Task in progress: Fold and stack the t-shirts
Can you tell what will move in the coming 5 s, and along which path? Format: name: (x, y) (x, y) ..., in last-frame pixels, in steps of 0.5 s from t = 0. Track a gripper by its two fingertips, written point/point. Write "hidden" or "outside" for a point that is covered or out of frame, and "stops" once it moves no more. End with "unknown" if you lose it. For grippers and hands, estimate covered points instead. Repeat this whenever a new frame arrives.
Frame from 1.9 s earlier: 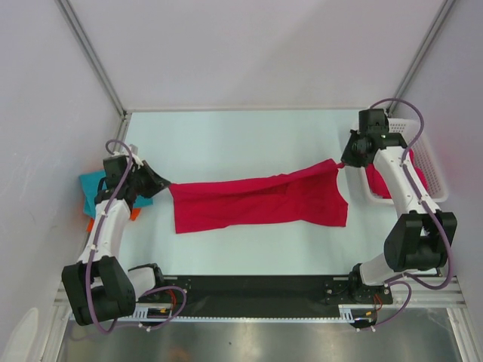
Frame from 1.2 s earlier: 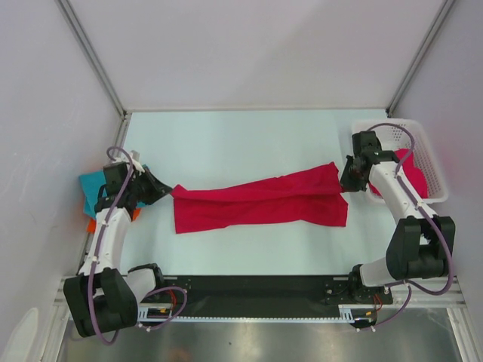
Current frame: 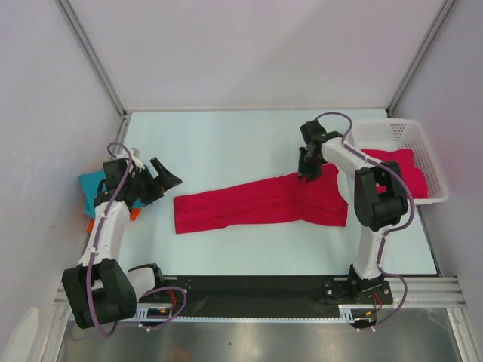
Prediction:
robot's right gripper: (301, 180)/(307, 181) (300, 184)/(300, 184) (301, 183)/(301, 183) (295, 202)/(295, 202) (289, 218)/(291, 218) (291, 185)/(296, 185) (310, 201)/(313, 201) (307, 211)/(310, 211) (307, 214)/(311, 214) (316, 193)/(322, 195) (320, 196)/(326, 198)

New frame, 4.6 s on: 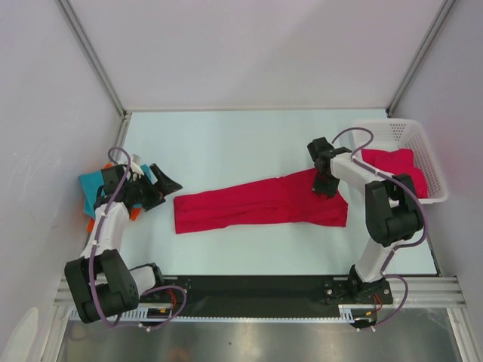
red t-shirt: (270, 201) (270, 201) (272, 194) (276, 184) (277, 182) (277, 182) (277, 182) (278, 182) (278, 180) (284, 176) (292, 173)
robot's left gripper: (165, 199)/(180, 186) (164, 194)/(179, 181) (165, 194)/(180, 181) (165, 194)/(180, 181) (181, 211)/(194, 197) (184, 219)/(200, 206) (195, 215)/(209, 203) (205, 213)/(205, 213) (202, 202)/(202, 202) (227, 182)/(227, 182) (262, 169)/(262, 169)
robot's right gripper: (321, 195)/(327, 197) (320, 196)/(326, 197) (323, 178)/(328, 179) (324, 148)/(330, 150) (317, 124)/(324, 126) (309, 136)/(316, 137) (313, 136)/(320, 137) (317, 138)/(324, 139) (316, 153)/(323, 155) (317, 154)/(324, 155) (323, 154)/(330, 156)

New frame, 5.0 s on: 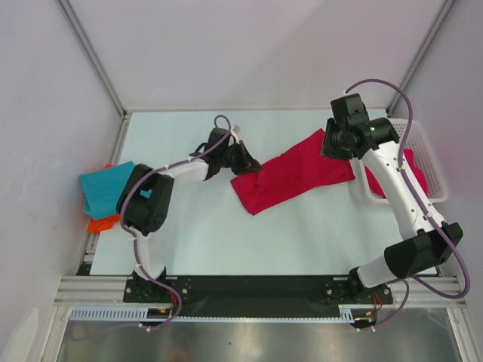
robot's left gripper: (262, 169)/(262, 169) (257, 176)/(274, 167) (236, 169)/(256, 162) (235, 186)/(255, 179) (235, 184)/(255, 177) (233, 178)/(253, 172) (243, 179)/(253, 176) (249, 179)/(251, 179) (261, 183)/(263, 182) (287, 199)/(296, 199) (256, 183)/(266, 181)
robot's right gripper: (323, 154)/(330, 156) (325, 159)/(332, 161) (324, 165)/(331, 167) (325, 166)/(332, 167) (326, 166)/(332, 168) (326, 168)/(332, 170) (327, 168)/(333, 169) (327, 168)/(333, 169) (329, 170)/(334, 172) (329, 175)/(334, 176) (330, 176)/(335, 177)

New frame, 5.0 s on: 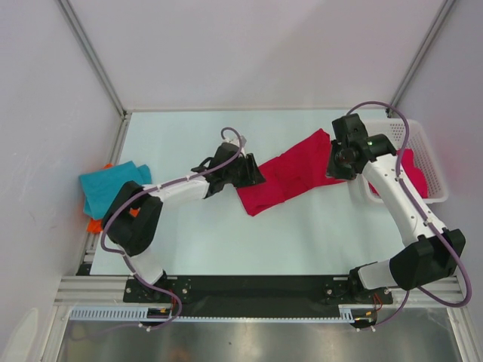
robot's left gripper: (256, 183)/(266, 181) (244, 191)/(254, 189) (239, 192)/(249, 189) (238, 191)/(247, 188) (235, 191)/(245, 188) (233, 190)/(243, 187) (231, 190)/(241, 186) (231, 190)/(241, 186) (228, 188)/(238, 185) (225, 187)/(235, 184) (223, 188)/(233, 184)
robot's right gripper: (330, 176)/(335, 177) (298, 196)/(303, 197) (283, 199)/(288, 200) (280, 197)/(285, 198) (281, 198)/(281, 198) (302, 180)/(302, 180) (297, 188)/(299, 188) (286, 169)/(290, 169) (281, 175)/(285, 175) (275, 166)/(279, 166) (276, 172)/(277, 172)

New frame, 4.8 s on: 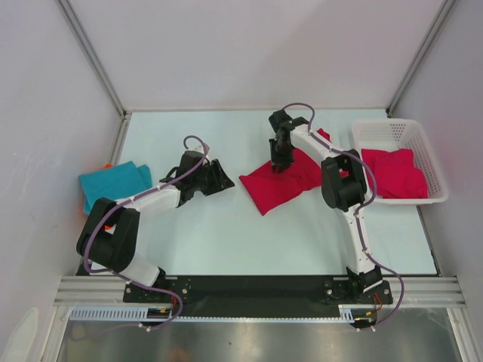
robot's right gripper: (274, 172)/(279, 172) (276, 172)/(276, 172) (273, 167)/(278, 167) (273, 166)/(280, 166) (275, 167)/(277, 167) (273, 168)/(278, 168) (275, 170)/(276, 170) (275, 171)/(275, 171) (274, 164)/(274, 164) (278, 162)/(278, 162) (278, 153)/(282, 153)

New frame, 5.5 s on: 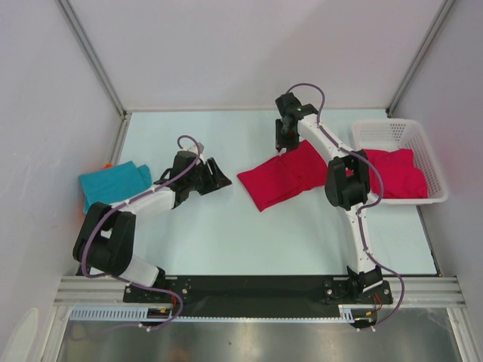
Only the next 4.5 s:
red t-shirt: (295, 170) (295, 170) (296, 170) (293, 175) (277, 188) (285, 184) (291, 180) (292, 178) stops
robot's left gripper: (219, 186)/(230, 182) (240, 195)/(250, 190) (252, 190)/(258, 186) (250, 194)/(250, 194) (228, 210)/(229, 209) (253, 182)/(254, 181) (297, 169)/(298, 169) (309, 162)/(310, 162) (298, 162)/(316, 156) (245, 158)/(266, 153)
robot's right gripper: (280, 151)/(286, 151) (289, 145)/(296, 145) (295, 150)/(302, 150) (301, 156)/(309, 156) (295, 168)/(302, 168) (303, 161)/(310, 161) (322, 155)/(330, 156) (330, 157)/(338, 159) (332, 158)/(341, 159) (324, 168)/(332, 170)

